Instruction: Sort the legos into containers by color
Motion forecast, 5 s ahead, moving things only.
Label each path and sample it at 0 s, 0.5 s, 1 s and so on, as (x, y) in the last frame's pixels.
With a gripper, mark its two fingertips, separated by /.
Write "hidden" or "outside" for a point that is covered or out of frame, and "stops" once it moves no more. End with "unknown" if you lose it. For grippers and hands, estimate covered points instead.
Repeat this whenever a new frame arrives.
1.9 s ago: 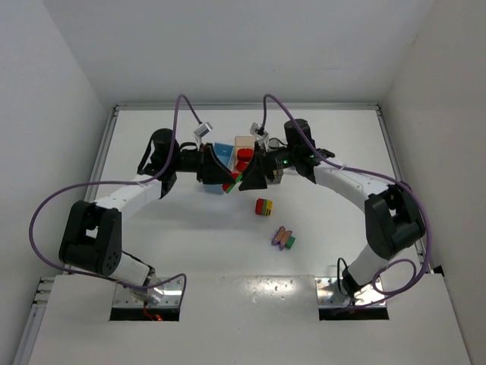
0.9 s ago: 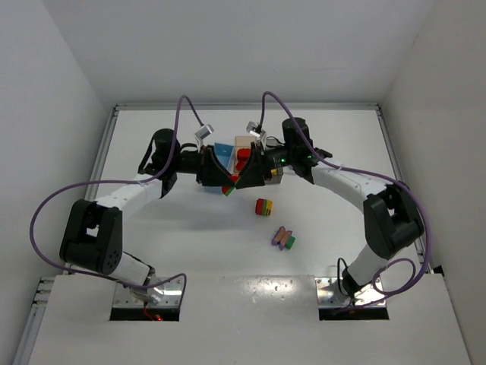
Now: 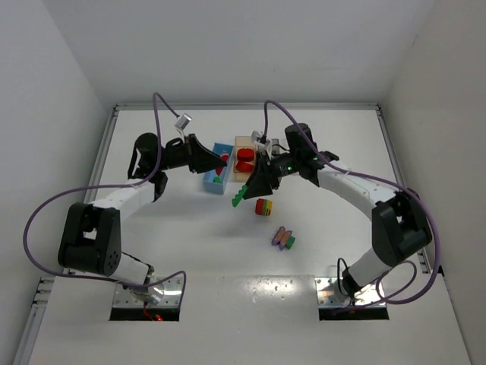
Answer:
red lego brick: (222, 163) (239, 165) (243, 165) stops
flat green lego plate: (240, 195) (262, 176) (270, 167) (273, 162) (249, 161) (219, 167) (216, 173) hidden hidden hidden hidden
robot's left gripper: (225, 160)/(226, 162) (230, 157)/(236, 159) (240, 155)/(247, 157) (241, 152)/(255, 155) (193, 115)/(209, 114) (169, 135)/(186, 132) (197, 153)/(209, 157) (248, 196)/(248, 208) (256, 195)/(254, 210) (260, 198)/(258, 213) (263, 202)/(261, 213)
robot's right gripper: (243, 195)/(243, 190) (265, 176)/(269, 172) (275, 164)/(281, 161) (277, 161)/(283, 159) (245, 158)/(250, 155) (222, 165)/(227, 161) (227, 167)/(238, 156) (295, 170)/(308, 160) (319, 175)/(334, 167) stops

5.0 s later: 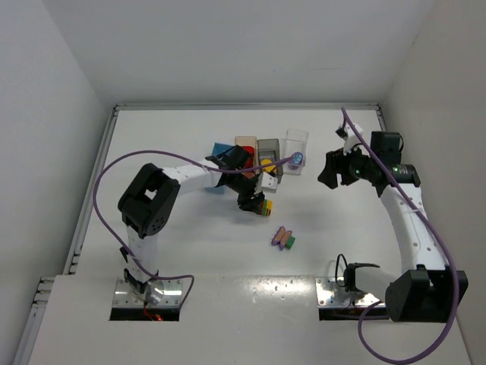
red lego brick: (260, 206) (258, 198) (257, 191) (258, 190) (254, 188) (245, 186) (241, 183) (239, 182) (240, 180) (242, 181) (246, 183)
flat green lego plate: (265, 207) (263, 197) (262, 189) (263, 188) (259, 187) (249, 183) (246, 181) (244, 179) (244, 177) (246, 178) (250, 181)
yellow black-striped lego brick: (270, 208) (268, 196) (266, 187) (268, 186) (276, 176) (271, 161) (269, 155) (269, 153) hidden hidden hidden
robot's left gripper: (263, 202)/(261, 213) (262, 199)/(261, 206) (258, 184)/(257, 189) (260, 181)/(259, 186) (255, 182)/(255, 186) (244, 180)/(245, 184) (239, 176)/(240, 181) (237, 177)/(239, 180) (240, 170)/(242, 174) (244, 177)/(244, 181) (247, 177)/(246, 181)
robot's right gripper: (319, 177)/(334, 170) (306, 184)/(317, 177) (275, 189)/(279, 183) (266, 188)/(267, 181) (273, 181)/(274, 178) (270, 165)/(273, 163) (264, 158)/(276, 152) (262, 171)/(261, 162) (251, 185)/(247, 177) (253, 176)/(251, 169) (249, 179)/(247, 173)

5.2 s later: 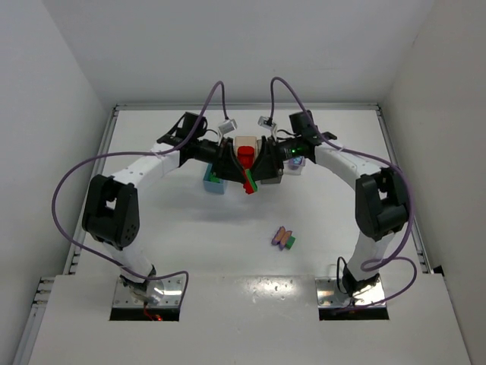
red lego brick: (247, 182) (248, 182) (248, 182) (248, 181) (246, 180) (241, 179) (242, 160) stops
flat green lego plate: (251, 180) (252, 180) (252, 180) (252, 178) (259, 174) (279, 161) (280, 159) (264, 159) (216, 169) (218, 173) (218, 173)
robot's left gripper: (248, 177)/(247, 180) (248, 177)/(247, 180) (248, 177)/(247, 181) (248, 175)/(247, 179) (246, 182)/(245, 186) (238, 180)/(241, 184) (238, 158)/(244, 161) (229, 134)/(246, 140) (164, 133)/(183, 129) (169, 142)/(187, 141) (221, 169)/(232, 183)
robot's right gripper: (249, 179)/(247, 173) (258, 178)/(257, 172) (257, 182)/(255, 173) (249, 184)/(248, 180) (256, 177)/(255, 174) (277, 162)/(278, 160) (279, 163)/(280, 160) (261, 163)/(263, 160) (220, 172)/(222, 168) (214, 170)/(222, 162) (266, 144)/(280, 136)

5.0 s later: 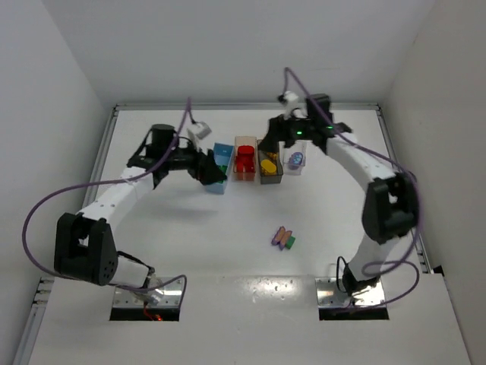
small green lego brick: (290, 243) (290, 243) (290, 243) (290, 243) (286, 238) (280, 199) (279, 188) (279, 181) (277, 174) (263, 151) (224, 158)
purple and orange lego piece: (286, 240) (286, 240) (286, 240) (285, 240) (282, 235) (275, 200) (274, 190) (273, 183) (267, 178) hidden (191, 147)
purple and orange lego piece: (279, 236) (279, 236) (279, 236) (278, 236) (276, 232) (269, 201) (268, 191) (267, 185) (261, 180) hidden hidden
robot's left gripper: (215, 165)/(227, 177) (273, 214)/(268, 236) (282, 226)/(270, 247) (286, 227)/(275, 246) (277, 228)/(271, 244) (265, 191)/(268, 210) (263, 180)/(269, 199) (261, 174)/(268, 192) (253, 170)/(260, 187) (194, 153)/(209, 164) (176, 149)/(193, 155)
robot's right gripper: (258, 147)/(271, 139) (329, 172)/(350, 168) (340, 182)/(363, 179) (339, 186)/(362, 184) (330, 186)/(348, 185) (287, 185)/(293, 185) (278, 180)/(283, 180) (277, 182)/(278, 181) (276, 174)/(277, 174) (258, 150)/(260, 149) (226, 162)/(230, 160)

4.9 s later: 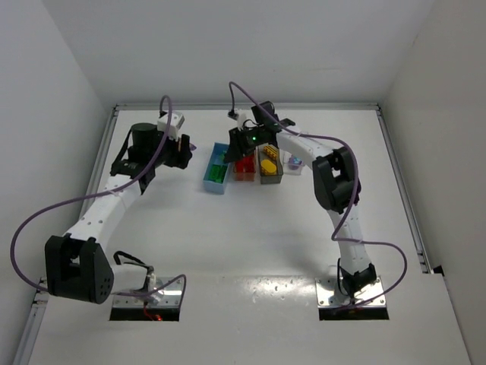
purple and orange lego piece: (189, 146) (201, 150) (220, 155) (234, 160) (237, 158) (242, 163) (262, 151) (289, 134) (295, 150) (293, 159) (293, 160)
purple and orange lego piece: hidden (200, 155) (215, 158) (230, 163) (232, 161) (237, 166) hidden hidden hidden hidden (290, 146)
robot's left gripper: (175, 148)/(192, 154) (188, 154)/(203, 161) (212, 154)/(223, 164) (222, 156)/(233, 169) (226, 154)/(236, 168) (231, 157)/(241, 171) (234, 156)/(243, 171) (231, 163)/(241, 177) (239, 143)/(250, 156) (249, 139)/(260, 150) (286, 136)/(296, 145)
robot's right gripper: (226, 160)/(229, 158) (221, 165)/(231, 158) (229, 155)/(230, 153) (235, 154)/(236, 157) (254, 147)/(256, 151) (239, 159)/(240, 162) (244, 159)/(244, 161) (289, 134)/(294, 134) (290, 145)/(296, 143) (286, 143)/(304, 137) (330, 142)/(356, 137)

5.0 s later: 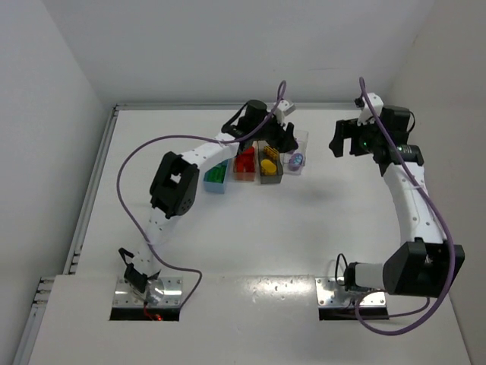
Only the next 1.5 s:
robot's left gripper: (288, 137)/(297, 146) (287, 140)/(301, 151) (269, 103)/(287, 117) (176, 151)/(199, 154)
robot's right gripper: (331, 144)/(357, 140) (341, 152)/(368, 150) (327, 152)/(349, 151) (323, 164)/(344, 162)

